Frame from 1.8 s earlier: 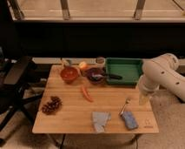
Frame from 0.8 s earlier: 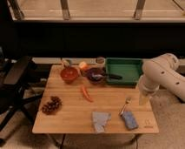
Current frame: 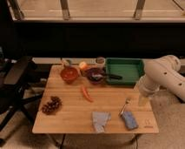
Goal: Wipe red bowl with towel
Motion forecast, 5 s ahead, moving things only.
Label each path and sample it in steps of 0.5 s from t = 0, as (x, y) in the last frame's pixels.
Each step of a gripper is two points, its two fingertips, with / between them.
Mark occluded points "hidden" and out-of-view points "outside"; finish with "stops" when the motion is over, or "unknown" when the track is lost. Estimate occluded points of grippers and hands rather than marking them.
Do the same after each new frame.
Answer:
gray towel: (101, 121) (101, 121) (101, 121) (101, 121) (101, 121) (101, 121) (101, 121) (100, 123) (101, 126) (102, 122) (103, 104)
robot's right gripper: (141, 106)/(136, 88) (130, 111)/(123, 93) (126, 113)/(119, 95) (120, 115)/(114, 97) (108, 121)/(103, 103) (102, 125)/(97, 109) (101, 128)/(96, 112) (100, 127)/(97, 114) (99, 122)/(99, 120) (102, 116)/(102, 115) (103, 95)/(103, 93)

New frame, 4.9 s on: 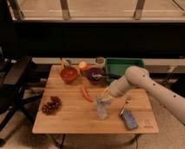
gray towel: (103, 107) (101, 94) (97, 88) (86, 83) (75, 78) (68, 72) (67, 69) (66, 70) (66, 71) (66, 75) (69, 76)
robot's right gripper: (103, 99)/(103, 98) (103, 88)/(103, 87) (99, 83)/(99, 82) (80, 72)/(79, 71) (70, 68)/(69, 67) (69, 66)/(68, 65) (67, 63)/(66, 62) (66, 65)/(65, 64) (65, 66)/(65, 65) (65, 72)/(64, 71) (69, 75)/(69, 74)

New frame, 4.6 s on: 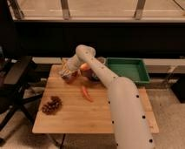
robot's right gripper: (65, 73)/(64, 72) (71, 75)/(71, 74) (72, 71)/(72, 70) (64, 69)/(63, 69) (63, 74)/(63, 73) (71, 73)/(70, 73) (70, 70)/(70, 69) (64, 71)/(63, 71) (69, 76)/(68, 75) (74, 73)/(74, 72) (65, 72)/(65, 71)

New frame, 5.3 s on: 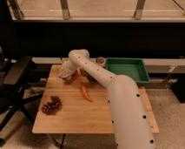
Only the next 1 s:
gray towel: (65, 75) (68, 74) (71, 73)
robot's right gripper: (63, 75)/(63, 74) (70, 78)/(70, 77) (74, 71)/(73, 70)

